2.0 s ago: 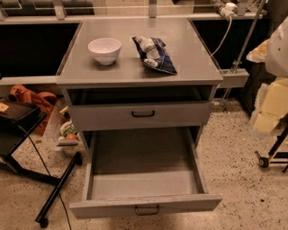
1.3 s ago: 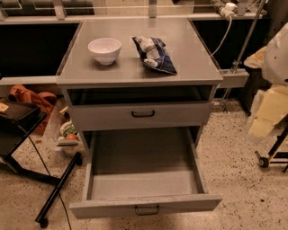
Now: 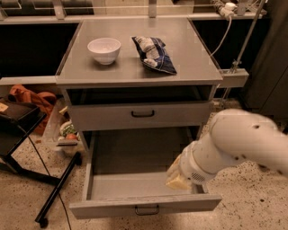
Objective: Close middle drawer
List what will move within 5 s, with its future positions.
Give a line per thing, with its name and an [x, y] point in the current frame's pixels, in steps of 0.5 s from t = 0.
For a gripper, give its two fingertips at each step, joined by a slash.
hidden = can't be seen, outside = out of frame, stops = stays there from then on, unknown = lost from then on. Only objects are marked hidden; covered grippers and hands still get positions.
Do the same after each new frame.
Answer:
robot gripper: [166, 184]/[167, 174] [166, 182]/[167, 174] [165, 181]/[166, 174] [149, 193]/[150, 187] [135, 205]/[135, 199] [124, 211]/[124, 207] [120, 220]/[118, 216] [117, 218]/[116, 214] [114, 208]/[114, 203] [114, 208]/[118, 177] [117, 207]/[122, 162]

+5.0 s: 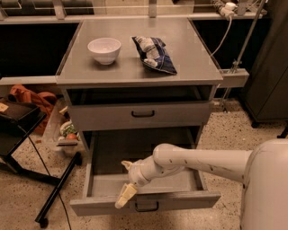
grey drawer with black handle: [144, 172] [144, 172] [144, 172] [144, 172] [144, 172] [144, 172] [144, 172] [144, 166] [144, 160] [143, 146] [142, 141]
robot gripper: [117, 207]/[122, 162] [118, 203]/[122, 163] [117, 196]/[118, 172] [117, 201]/[118, 185] [117, 205]/[117, 197] [116, 209]/[116, 206] [115, 210]/[115, 207] [117, 198]/[117, 195] [118, 199]/[120, 184] [121, 202]/[126, 166] [122, 203]/[130, 159]

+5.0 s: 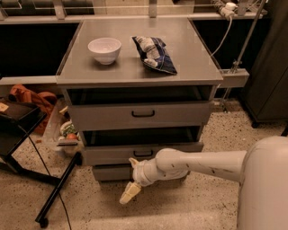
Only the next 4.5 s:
robot gripper: [122, 203]/[130, 159] [119, 196]/[127, 159] [115, 181]/[119, 163] [115, 167]/[116, 162] [115, 159]/[115, 157] [114, 159]/[115, 154] [113, 164]/[117, 151] [115, 177]/[126, 143] [118, 183]/[133, 143] [126, 177]/[142, 137]

